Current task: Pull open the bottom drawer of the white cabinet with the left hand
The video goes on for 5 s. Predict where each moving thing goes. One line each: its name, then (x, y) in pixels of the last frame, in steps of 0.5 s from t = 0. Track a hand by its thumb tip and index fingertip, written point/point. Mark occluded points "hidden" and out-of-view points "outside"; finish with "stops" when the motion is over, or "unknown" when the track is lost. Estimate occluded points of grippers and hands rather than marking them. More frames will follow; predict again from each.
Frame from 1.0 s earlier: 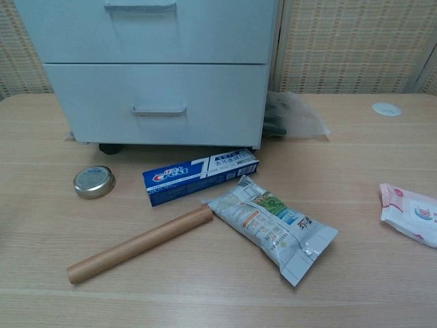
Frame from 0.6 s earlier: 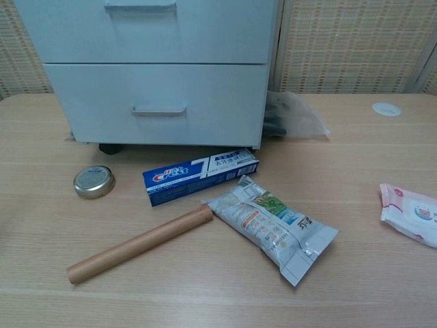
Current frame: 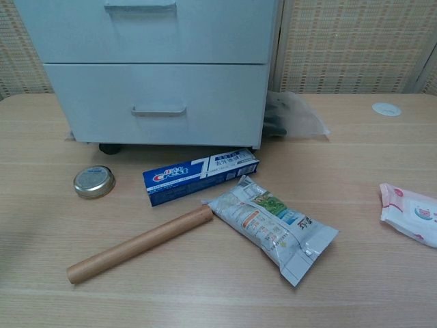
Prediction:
white drawer with handle: (160, 104) (160, 104) (160, 104) (160, 104) (160, 104) (157, 107) (154, 112) (151, 117) (148, 123) (145, 129) (144, 131)
five-fingered robot hand: outside (51, 117)/(90, 83) (101, 126)/(137, 91) (122, 134)/(152, 102) (125, 139)/(155, 109) (121, 145)/(153, 114) (116, 152)/(149, 121) (109, 161)/(143, 131) (99, 173)/(137, 141) (86, 182)/(128, 147) (73, 178)/(119, 139)

